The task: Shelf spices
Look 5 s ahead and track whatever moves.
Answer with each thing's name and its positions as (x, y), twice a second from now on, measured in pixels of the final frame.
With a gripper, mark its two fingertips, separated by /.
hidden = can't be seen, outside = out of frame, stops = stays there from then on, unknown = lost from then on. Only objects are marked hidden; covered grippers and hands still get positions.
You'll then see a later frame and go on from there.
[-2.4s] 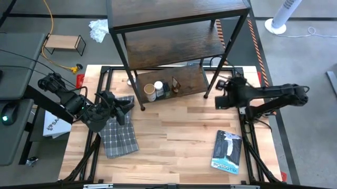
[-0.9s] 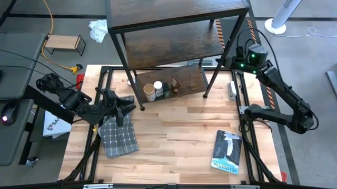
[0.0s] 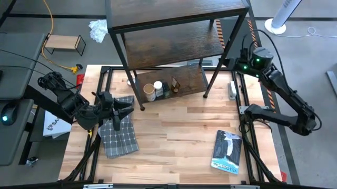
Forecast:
spice jar with black lid: (166, 89) (165, 91) (163, 92) stops
brown spice packet: (175, 86) (174, 87) (172, 89) stops
robot's left gripper: (132, 104)/(134, 109) (132, 105)/(134, 110) (132, 105)/(134, 110) (126, 106)/(126, 111) (144, 119)/(143, 124) (155, 106)/(154, 108) (148, 110)/(148, 110) (141, 113)/(141, 113) stops
robot's right gripper: (218, 60)/(218, 60) (209, 66)/(209, 66) (212, 71)/(212, 71) (225, 81)/(225, 81) (220, 87)/(220, 87) (202, 93)/(202, 93) (202, 104)/(202, 104) (193, 113)/(193, 113) (196, 110)/(196, 110) (197, 105)/(197, 105) (201, 107)/(201, 107)

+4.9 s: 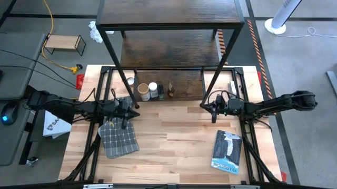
robot's left gripper: (140, 115)/(140, 115) (139, 110)/(139, 110) (138, 109)/(138, 109) (135, 105)/(135, 105) stops
robot's right gripper: (200, 106)/(200, 106) (207, 108)/(207, 108) (207, 106)/(207, 106) (212, 97)/(212, 97) (213, 97)/(213, 97) (213, 97)/(213, 97) (213, 97)/(213, 97) (213, 97)/(213, 97) (213, 97)/(213, 97) (212, 105)/(212, 105) (211, 106)/(211, 106)

